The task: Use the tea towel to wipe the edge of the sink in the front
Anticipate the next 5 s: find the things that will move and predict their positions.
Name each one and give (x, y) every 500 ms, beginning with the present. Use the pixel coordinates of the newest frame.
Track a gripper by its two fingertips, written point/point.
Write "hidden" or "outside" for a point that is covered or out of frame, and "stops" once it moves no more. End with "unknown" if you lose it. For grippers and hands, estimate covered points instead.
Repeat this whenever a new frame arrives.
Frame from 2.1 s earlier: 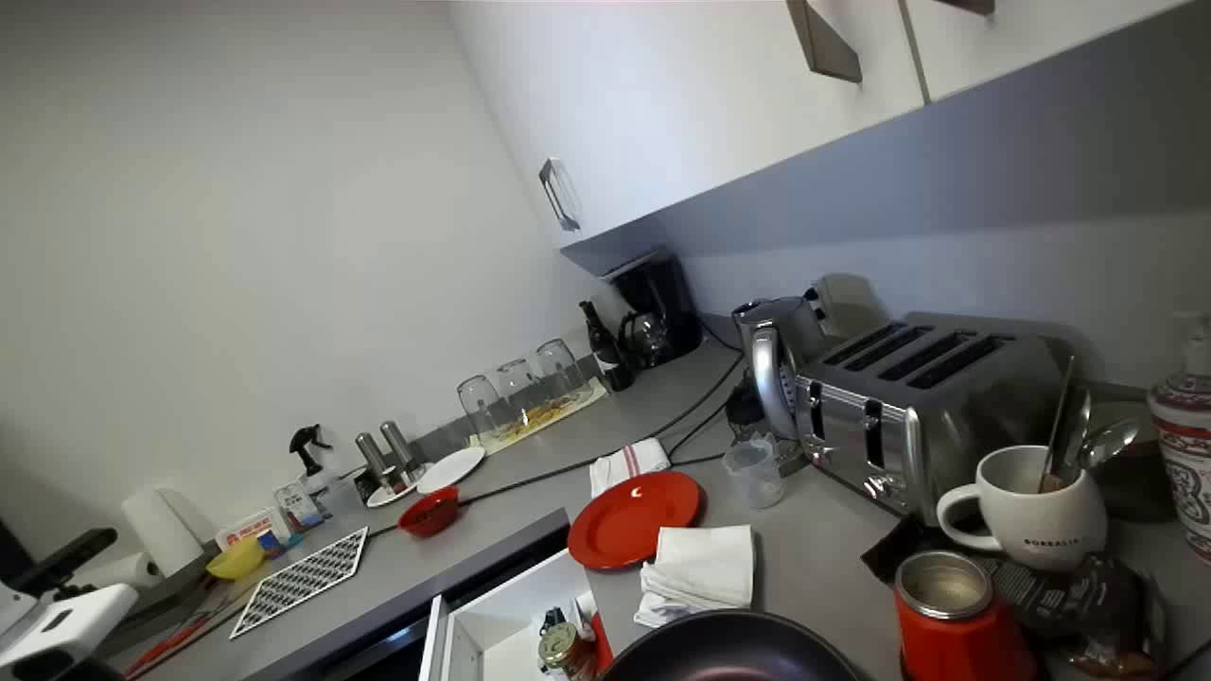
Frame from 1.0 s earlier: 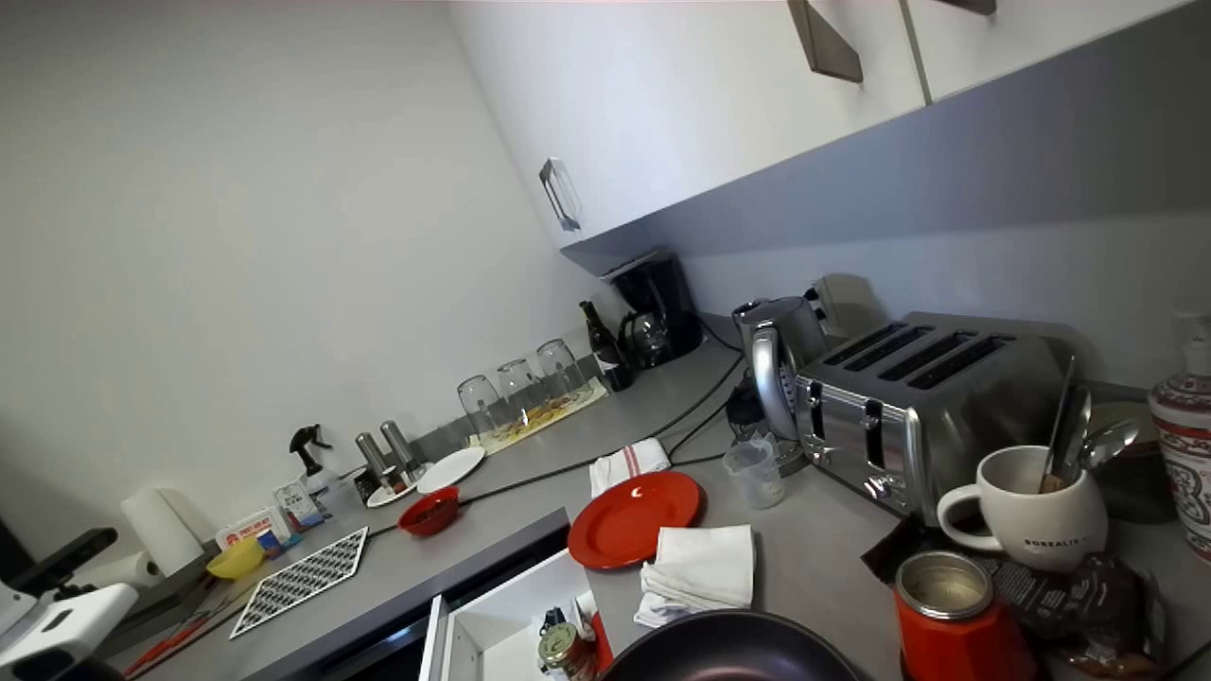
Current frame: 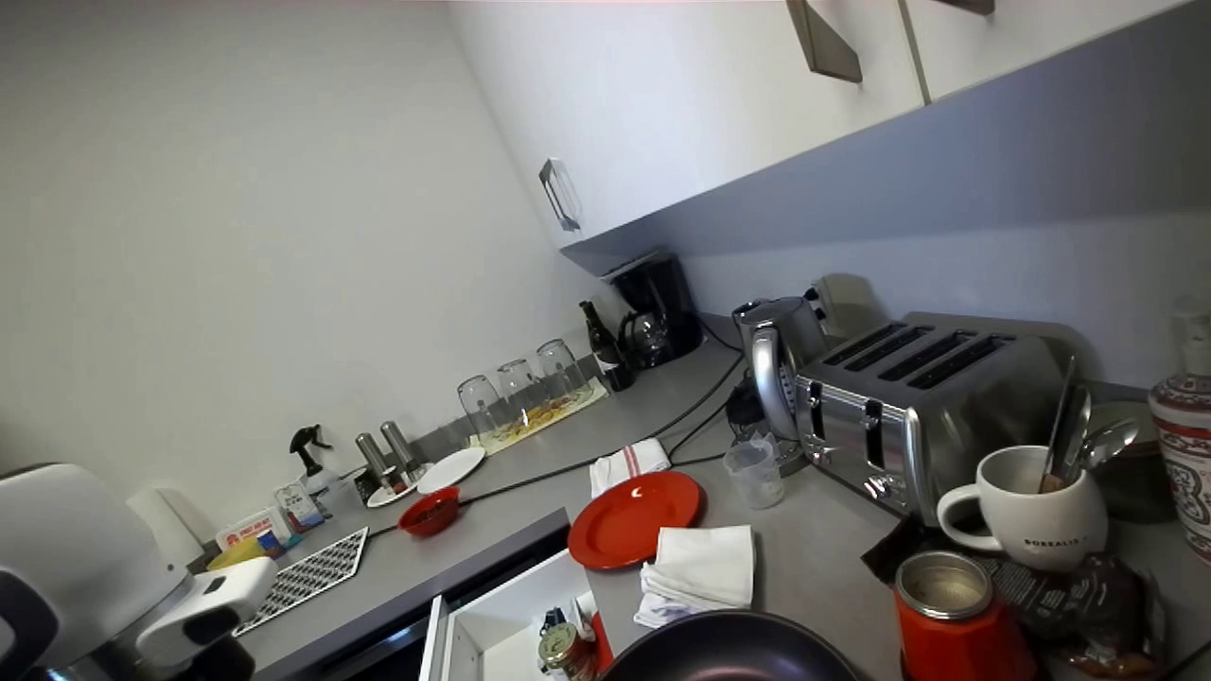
gripper: outside outside outside outside (437, 643)/(359, 640) (488, 618)/(415, 614) (572, 577)/(506, 575) (612, 600)/(549, 594) (615, 601)/(552, 597) (625, 601)/(563, 598) (652, 574)/(596, 585)

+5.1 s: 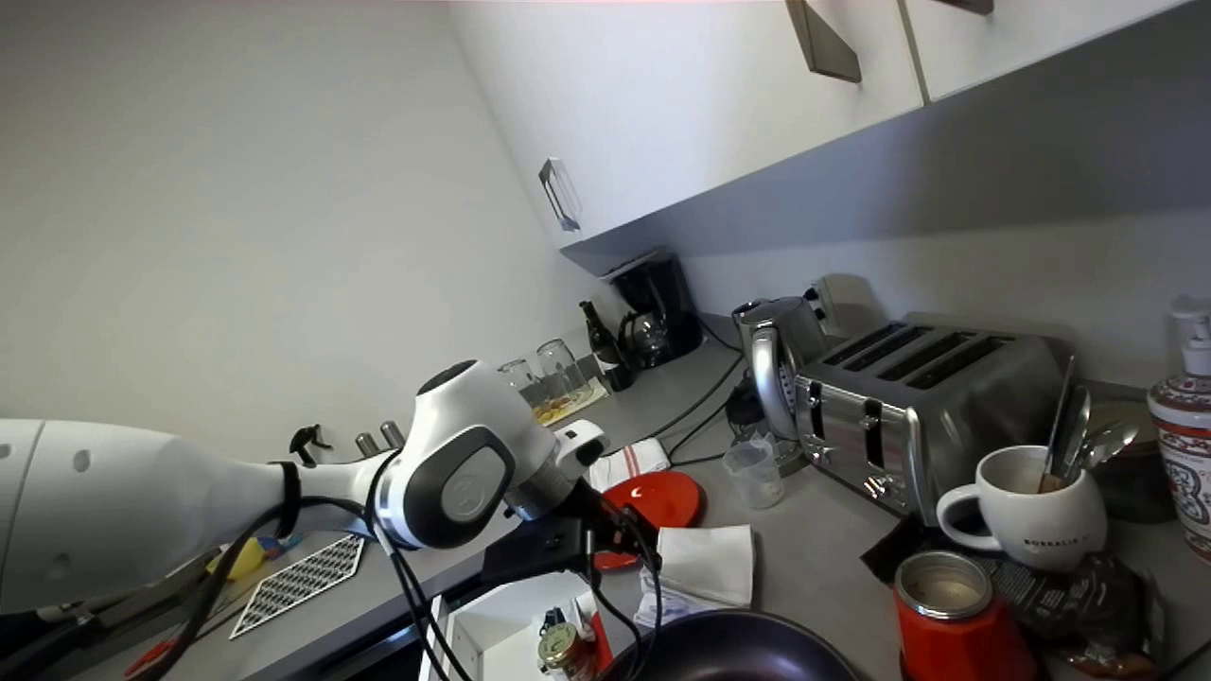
white tea towel with red stripes: (696, 575) (696, 575) (696, 575) (696, 575) (696, 575) (695, 575) (694, 574) (694, 573) (687, 566) (664, 521) (658, 482)
gripper: (656, 569)/(600, 582) (675, 565)/(620, 577) (685, 567)/(630, 577) (694, 575)/(638, 586) (700, 607)/(643, 616) (700, 610)/(649, 618) (687, 608)/(669, 611) (682, 605)/(676, 606) (675, 562)/(669, 564) (654, 476)/(648, 478) (643, 432)/(638, 434)

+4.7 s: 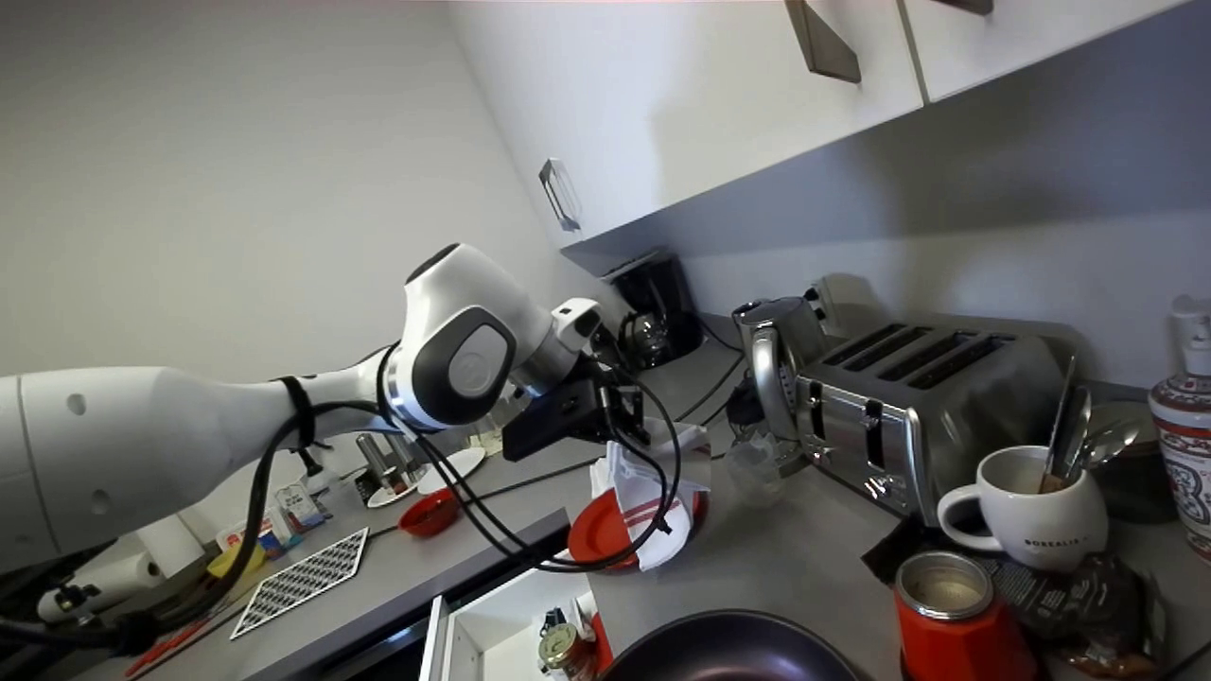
white tea towel with red stripes: (657, 488) (658, 477) (664, 490) (685, 589) (710, 666) hidden hidden hidden hidden hidden hidden
gripper: (647, 445)/(642, 447) (644, 438)/(639, 440) (643, 457)/(637, 457) (645, 554)/(639, 551) outside/(648, 675) outside outside outside outside outside outside

